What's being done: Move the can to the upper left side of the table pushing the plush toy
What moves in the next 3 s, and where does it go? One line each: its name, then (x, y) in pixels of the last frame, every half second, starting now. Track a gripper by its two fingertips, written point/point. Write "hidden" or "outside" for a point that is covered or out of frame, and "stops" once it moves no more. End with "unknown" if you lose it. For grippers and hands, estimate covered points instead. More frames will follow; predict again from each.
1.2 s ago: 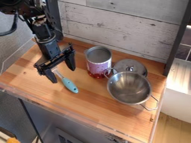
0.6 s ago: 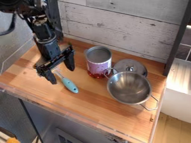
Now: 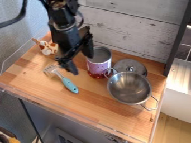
purple and red can: (99, 62) (99, 62) (98, 62) (95, 61) (81, 57) (66, 53) (53, 51)
white and brown plush toy: (48, 47) (48, 47) (48, 47) (47, 47) (46, 46) (44, 46) (39, 41)
black robot gripper: (76, 74)/(91, 58) (102, 77)/(115, 60) (108, 74)/(119, 58) (109, 71)/(119, 56) (93, 65)/(102, 52) (76, 60)/(84, 47) (63, 58)/(70, 45)

